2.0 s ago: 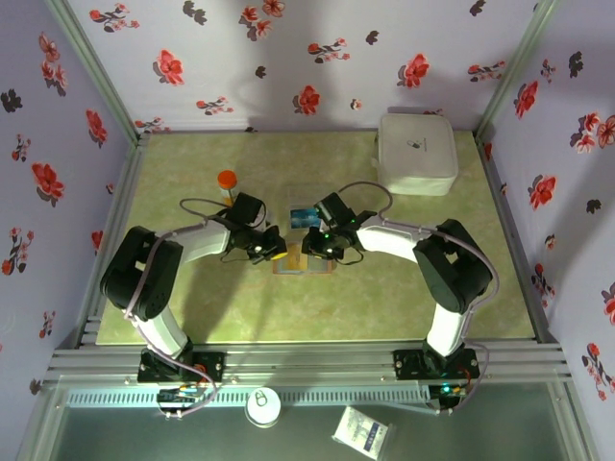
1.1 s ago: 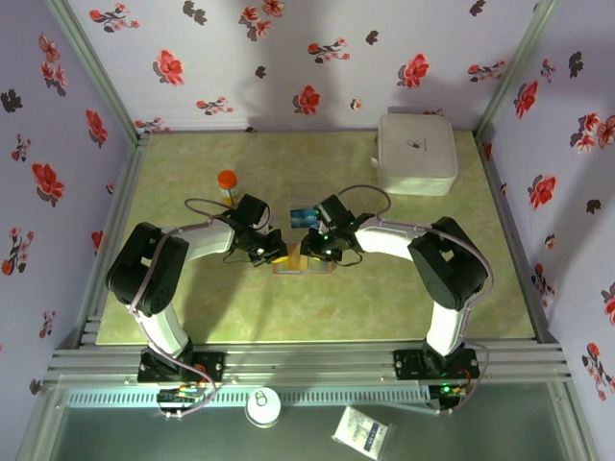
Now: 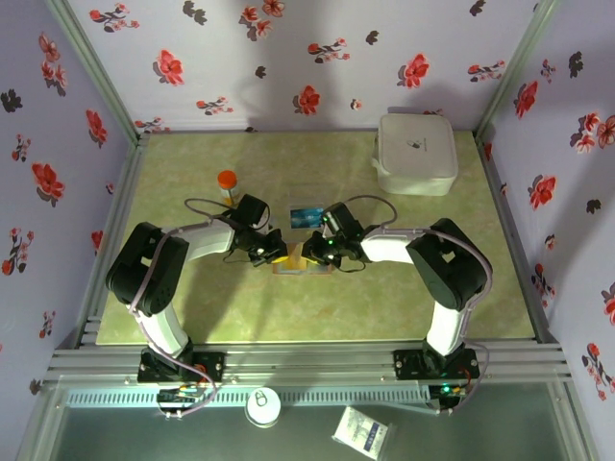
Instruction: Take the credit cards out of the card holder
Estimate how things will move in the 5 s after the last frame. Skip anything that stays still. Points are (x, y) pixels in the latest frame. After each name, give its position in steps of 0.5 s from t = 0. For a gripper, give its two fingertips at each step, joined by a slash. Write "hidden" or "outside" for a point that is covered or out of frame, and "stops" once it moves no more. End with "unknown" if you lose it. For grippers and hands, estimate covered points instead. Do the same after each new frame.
gold credit card: (298, 255) (298, 255) (302, 254) (310, 252) (317, 240) (322, 225) (315, 202) (310, 194) (309, 202) stops
robot's left gripper: (287, 257)/(287, 257) (287, 257)/(287, 257) (287, 257)/(288, 256) (288, 256)/(288, 256) (287, 250)/(287, 250) (275, 252)/(275, 252) (268, 250)/(268, 250) (263, 248)/(263, 248) stops
robot's right gripper: (303, 255)/(306, 256) (302, 253)/(305, 255) (306, 252)/(308, 252) (317, 252)/(317, 252) (323, 239)/(324, 239) (326, 226)/(326, 226) (318, 200)/(318, 199) (311, 188)/(311, 188) (311, 200)/(311, 199) (310, 207)/(310, 203) (307, 195)/(308, 191)

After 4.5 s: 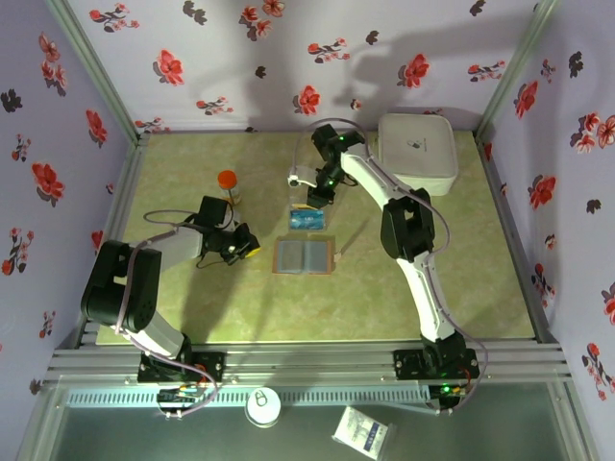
robot's left gripper: (259, 248)/(259, 248) (259, 248)/(259, 248) (258, 249)/(259, 249) (258, 250)/(258, 250) (258, 250)/(258, 250) (258, 246)/(258, 245) (268, 243)/(268, 243) (280, 250)/(280, 250) (279, 257)/(279, 257) (278, 260)/(278, 259) (276, 262)/(277, 262)
robot's right gripper: (310, 207)/(310, 203) (307, 194)/(308, 190) (309, 192)/(309, 192) (310, 197)/(310, 196) (309, 198)/(309, 197) (311, 189)/(313, 187) (303, 214)/(305, 213) (307, 225)/(310, 225) (301, 243)/(309, 244) (291, 251)/(299, 252) (291, 254)/(298, 256)

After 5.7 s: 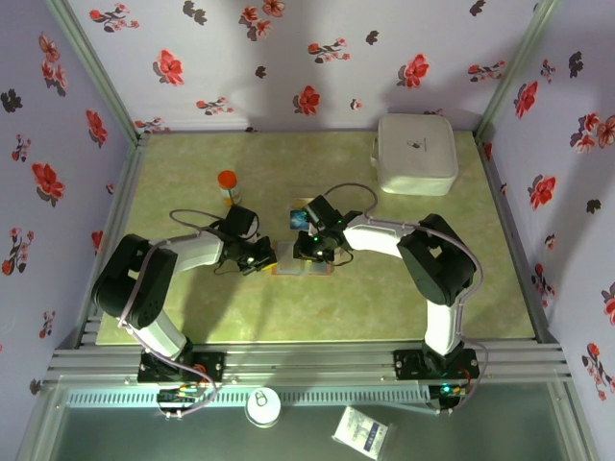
robot's left gripper: (275, 263)/(276, 263) (274, 263)/(274, 263) (277, 252)/(278, 252) (282, 256)/(286, 253) (281, 256)/(288, 252) (280, 259)/(287, 254) (286, 256)/(290, 253) (291, 250)/(296, 247) (313, 250)/(318, 248) (326, 250)/(331, 248) (306, 239)/(310, 237)
robot's right gripper: (297, 256)/(303, 258) (300, 257)/(303, 257) (301, 257)/(303, 258) (302, 257)/(303, 257) (302, 256)/(303, 257) (301, 256)/(303, 256) (300, 255)/(301, 256) (306, 246)/(311, 248) (330, 237)/(336, 239) (335, 241)/(342, 243) (329, 243)/(336, 245)

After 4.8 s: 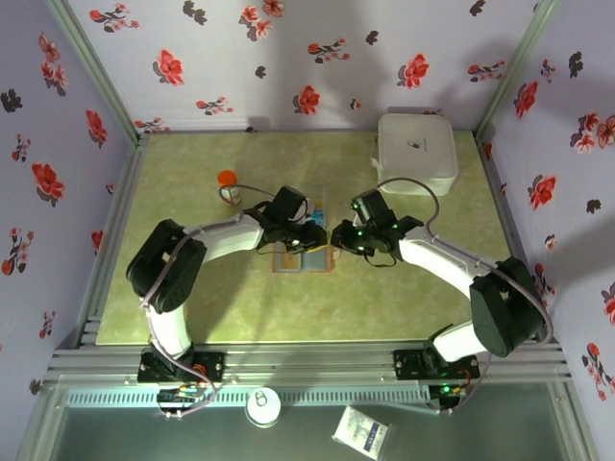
robot's left gripper: (321, 245)/(326, 243) (284, 248)/(287, 246) (278, 255)/(280, 254) (279, 258)/(280, 257) (283, 264)/(284, 264) (282, 256)/(284, 256) (285, 253)/(286, 253) (283, 255)/(283, 255) (283, 255)/(283, 255) (283, 252)/(284, 252) (289, 257)/(289, 256)
robot's right gripper: (334, 240)/(341, 243) (311, 246)/(316, 247) (305, 253)/(307, 254) (309, 255)/(311, 256) (311, 258)/(314, 259) (309, 255)/(315, 256) (299, 250)/(306, 252) (297, 251)/(303, 254) (302, 254)/(307, 256) stops

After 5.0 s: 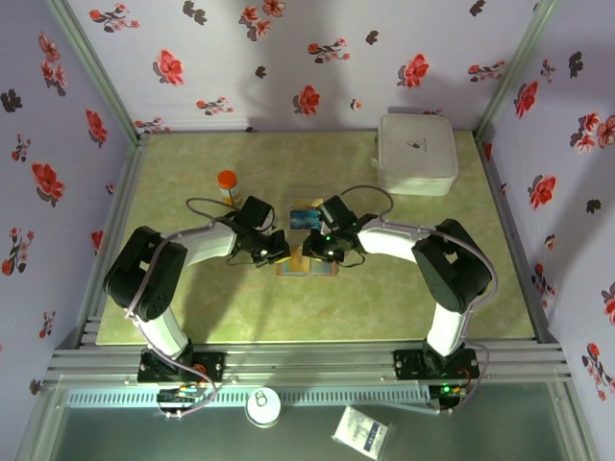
gold credit card: (300, 257) (300, 257) (299, 257) (302, 256) (312, 255) (315, 253) (317, 250) (319, 247) (316, 224) (314, 204) (309, 198)
robot's left gripper: (289, 257)/(289, 257) (289, 258)/(289, 258) (289, 258)/(289, 258) (289, 258)/(289, 258) (289, 258)/(289, 258) (289, 258)/(289, 258) (289, 258)/(289, 258) (288, 258)/(288, 258) (286, 259)/(286, 259) (282, 256)/(283, 256) (268, 264)/(269, 264)
robot's right gripper: (306, 254)/(312, 256) (306, 256)/(312, 259) (305, 256)/(308, 257) (310, 254)/(312, 255) (320, 253)/(321, 253) (318, 250)/(319, 251) (316, 254)/(318, 255) (322, 246)/(322, 246) (318, 219)/(319, 218) (318, 204)/(318, 204) (312, 196)/(313, 195)

